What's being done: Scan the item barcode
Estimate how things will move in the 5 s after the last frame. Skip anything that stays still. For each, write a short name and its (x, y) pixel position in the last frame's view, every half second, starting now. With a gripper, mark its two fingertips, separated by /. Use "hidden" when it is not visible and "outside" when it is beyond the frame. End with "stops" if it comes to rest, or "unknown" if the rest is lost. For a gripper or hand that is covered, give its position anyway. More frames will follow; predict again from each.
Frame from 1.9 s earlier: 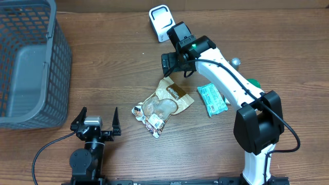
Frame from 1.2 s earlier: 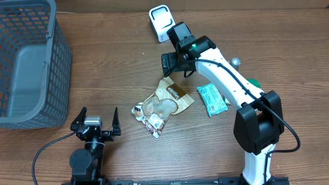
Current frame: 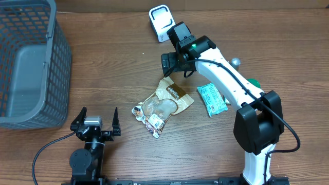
robot's right gripper: (167, 67)/(190, 64) (167, 67)/(190, 64) (167, 67)/(190, 64) (167, 67)/(190, 64) (167, 64)/(191, 61) (169, 52)/(195, 50) (173, 46)/(201, 44) (178, 43)/(208, 40) (187, 49)/(218, 46) (196, 74)/(227, 71) (205, 85)/(236, 82)

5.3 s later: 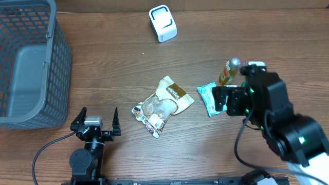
robot's right gripper: (216, 91)/(246, 90) (233, 102)/(262, 103) (233, 113)/(261, 114) (238, 118)/(266, 120) (238, 115)/(265, 117) (242, 104)/(273, 96) (228, 105)/(256, 96) (224, 109)/(250, 101) stops

